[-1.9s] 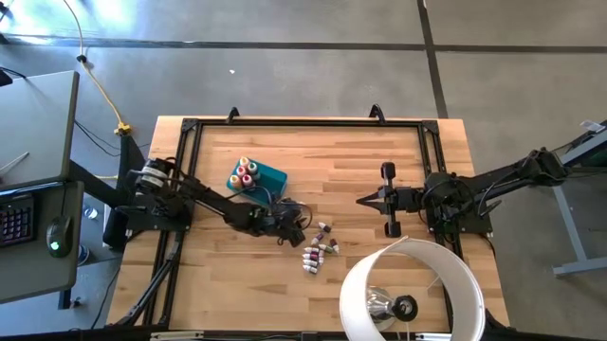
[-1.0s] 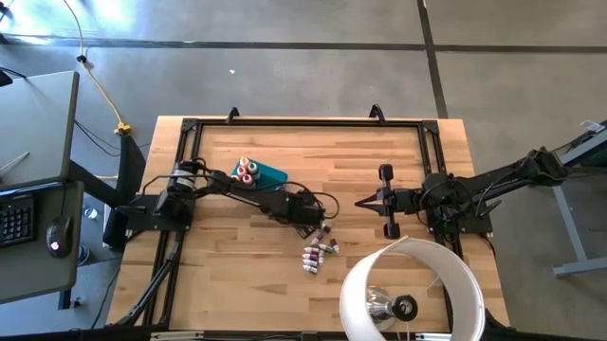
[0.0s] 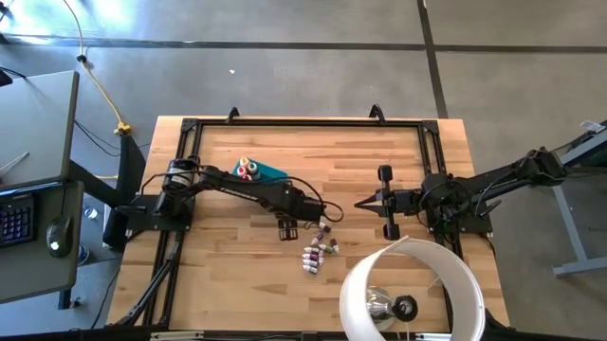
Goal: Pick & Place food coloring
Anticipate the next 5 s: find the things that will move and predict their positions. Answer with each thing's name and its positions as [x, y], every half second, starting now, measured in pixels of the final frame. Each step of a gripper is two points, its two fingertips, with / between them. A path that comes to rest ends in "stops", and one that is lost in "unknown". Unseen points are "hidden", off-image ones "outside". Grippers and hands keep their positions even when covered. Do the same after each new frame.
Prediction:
brown food coloring bottle: [308, 224] [307, 223] [307, 224] [307, 225] [311, 224] [306, 215] [299, 204] hidden [298, 205] hidden hidden
robot's left gripper: [287, 205]/[288, 216] [286, 204]/[284, 215] [285, 207]/[282, 217] [283, 208]/[281, 217] [288, 202]/[288, 205] [270, 179]/[270, 183] [264, 176]/[264, 186] [267, 177]/[268, 184] [245, 174]/[249, 179] [258, 176]/[261, 181] [259, 177]/[263, 181]
robot's right gripper: [354, 205]/[354, 205] [354, 205]/[354, 204] [354, 205]/[354, 205] [355, 205]/[355, 204] [355, 205]/[355, 204] [354, 203]/[354, 203] [347, 210]/[346, 199] [327, 219]/[327, 209] [309, 219]/[310, 211] [295, 207]/[297, 200] [294, 204]/[295, 201]

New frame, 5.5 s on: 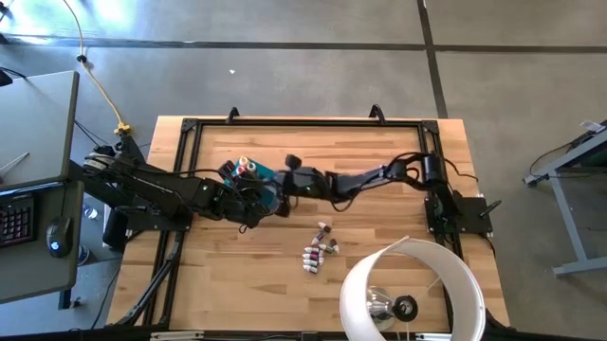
dark food coloring bottle: [324, 227] [324, 227] hidden hidden [324, 225] [315, 216] hidden hidden [271, 181] stops
robot's right gripper: [265, 184]/[266, 179] [272, 191]/[273, 182] [304, 234]/[303, 224] [322, 231]/[322, 222] [325, 230]/[326, 222] [315, 220]/[316, 217] [271, 173]/[272, 170] [262, 185]/[263, 178] [299, 207]/[298, 198] [321, 230]/[320, 222] [320, 247]/[316, 235]

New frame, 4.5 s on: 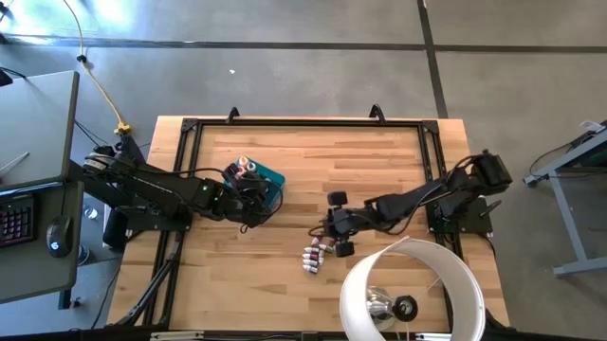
purple food coloring bottle: [318, 239] [318, 238] [318, 237] hidden hidden hidden hidden hidden [267, 184] stops
robot's left gripper: [264, 181]/[267, 186] [265, 180]/[269, 185] [265, 180]/[269, 185] [265, 180]/[269, 185] [265, 180]/[269, 184] [266, 183]/[269, 187] [288, 221]/[290, 227] [309, 249]/[310, 254] [312, 243]/[312, 249] [315, 243]/[315, 249] [316, 248]/[315, 254]
robot's right gripper: [321, 230]/[320, 222] [320, 247]/[316, 235] [318, 241]/[315, 231] [301, 221]/[300, 217] [268, 177]/[268, 173] [269, 187]/[269, 177] [317, 189]/[318, 182] [340, 207]/[340, 201] [340, 225]/[340, 220] [349, 230]/[349, 226] [346, 227]/[347, 223]

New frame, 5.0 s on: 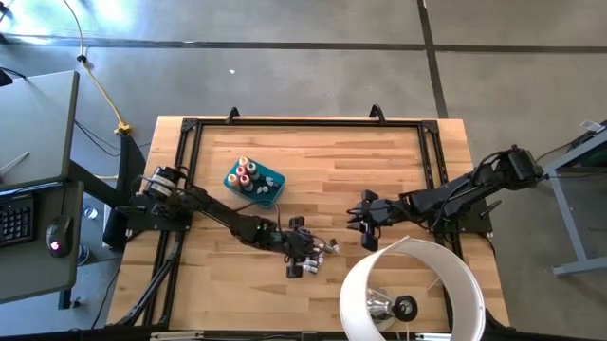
violet food coloring bottle: [311, 250] [313, 249] [316, 248] [318, 247] hidden hidden hidden [324, 239] [322, 215] hidden hidden
robot's left gripper: [316, 248]/[315, 254] [310, 245]/[310, 251] [310, 244]/[310, 250] [314, 242]/[313, 247] [317, 240]/[317, 246] [321, 240]/[321, 245] [322, 238]/[322, 243] [325, 235]/[325, 242] [319, 217]/[320, 219] [266, 185]/[267, 187] [259, 183]/[263, 188]

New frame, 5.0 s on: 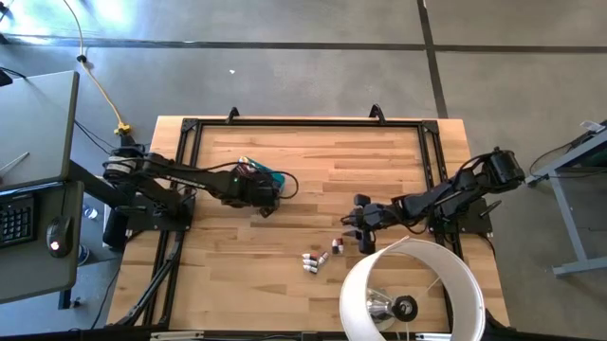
olive food coloring bottle: [340, 245] [340, 245] [344, 245] [344, 244] [340, 238] [333, 220] [291, 193] hidden hidden [272, 193] [272, 193]
robot's left gripper: [259, 183]/[263, 188] [261, 184]/[267, 190] [261, 184]/[267, 190] [261, 184]/[267, 190] [262, 185]/[267, 191] [265, 185]/[270, 191] [258, 183]/[264, 189] [259, 188]/[264, 195] [267, 205]/[271, 212] [267, 217]/[271, 224] [269, 215]/[274, 223]
robot's right gripper: [343, 234]/[342, 226] [339, 247]/[337, 234] [340, 250]/[338, 236] [343, 250]/[340, 237] [346, 251]/[343, 244] [328, 226]/[328, 221] [284, 187]/[285, 182] [261, 189]/[262, 183] [284, 203]/[283, 193] [347, 234]/[347, 226] [339, 248]/[339, 236]

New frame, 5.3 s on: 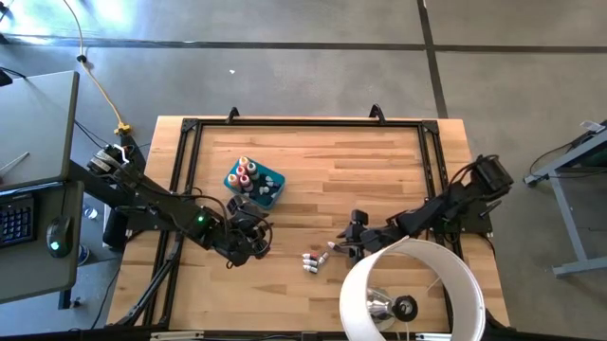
dark food coloring bottle: [334, 246] [334, 245] [307, 212] [279, 181] [271, 187] stops
red food coloring bottle: [310, 257] [310, 257] [310, 257] [310, 257] [310, 257] [310, 257] [310, 257] [310, 257] [308, 253] [306, 248] [303, 243]
robot's left gripper: [269, 215]/[274, 223] [269, 215]/[274, 223] [269, 216]/[274, 224] [269, 220]/[273, 228] [269, 221]/[273, 229] [272, 220]/[276, 228] [299, 243]/[301, 252] [305, 246]/[307, 255] [304, 244]/[305, 253] [294, 218]/[298, 228] [290, 209]/[294, 218]
robot's right gripper: [336, 250]/[337, 238] [336, 249]/[336, 240] [315, 229]/[315, 225] [273, 180]/[274, 175] [275, 195]/[275, 185] [318, 230]/[316, 222] [331, 262]/[327, 254] [325, 264]/[320, 252] [322, 259]/[319, 252] [304, 221]/[303, 215] [265, 181]/[264, 174]

